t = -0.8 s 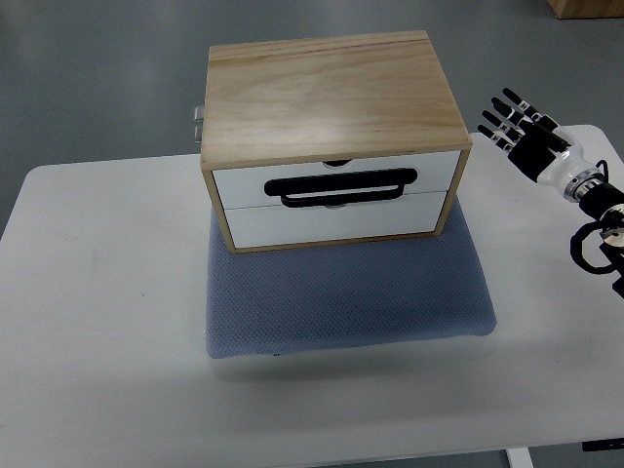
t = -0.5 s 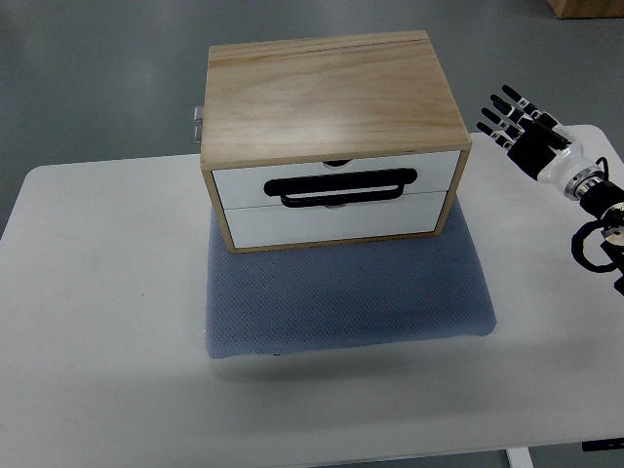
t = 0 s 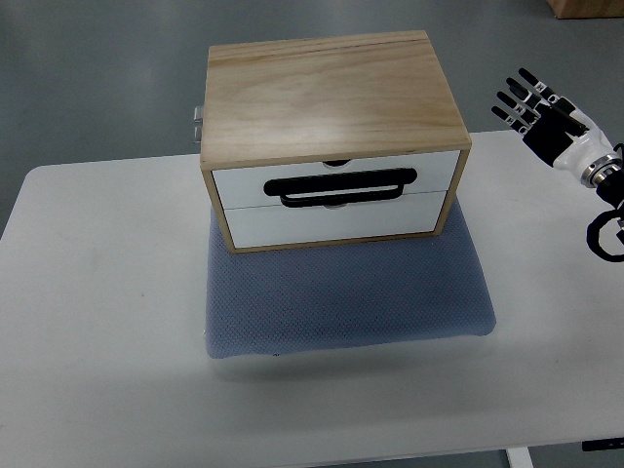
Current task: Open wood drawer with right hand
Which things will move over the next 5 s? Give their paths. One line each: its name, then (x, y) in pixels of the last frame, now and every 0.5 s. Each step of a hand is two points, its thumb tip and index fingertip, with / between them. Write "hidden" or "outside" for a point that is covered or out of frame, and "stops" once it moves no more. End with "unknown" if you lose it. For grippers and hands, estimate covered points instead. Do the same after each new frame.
white-front wooden drawer with black handle: (337, 180) (337, 180) (337, 180) (337, 180) (337, 180) (337, 180) (337, 180) (337, 180) (337, 180) (337, 186) (338, 193)
black and white robot hand: (538, 107)/(521, 70) (596, 29)/(571, 0) outside (359, 129)/(296, 32) (349, 175)/(283, 88) (341, 234)/(273, 160) (358, 243)/(298, 175) (365, 239)/(309, 173) (375, 244)/(325, 177) (380, 259)/(331, 191) (383, 271)/(334, 203)

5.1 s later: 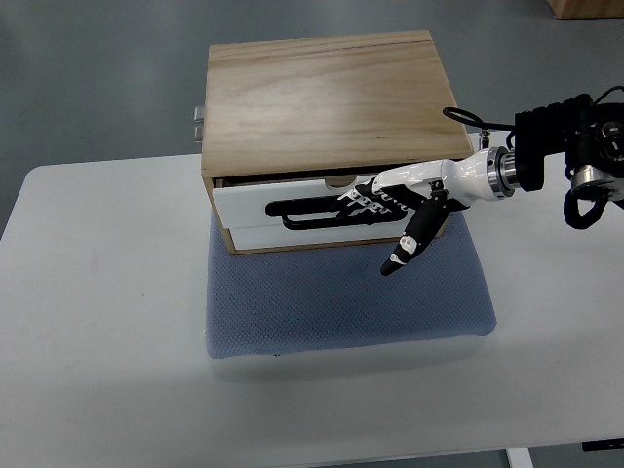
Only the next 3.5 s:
black and white robot hand: (384, 273)/(334, 205) (401, 281)/(343, 212) (404, 269)/(341, 199) (416, 193)/(351, 119) outside (587, 17)/(566, 0) (560, 56)/(550, 30) (532, 97)/(534, 59)

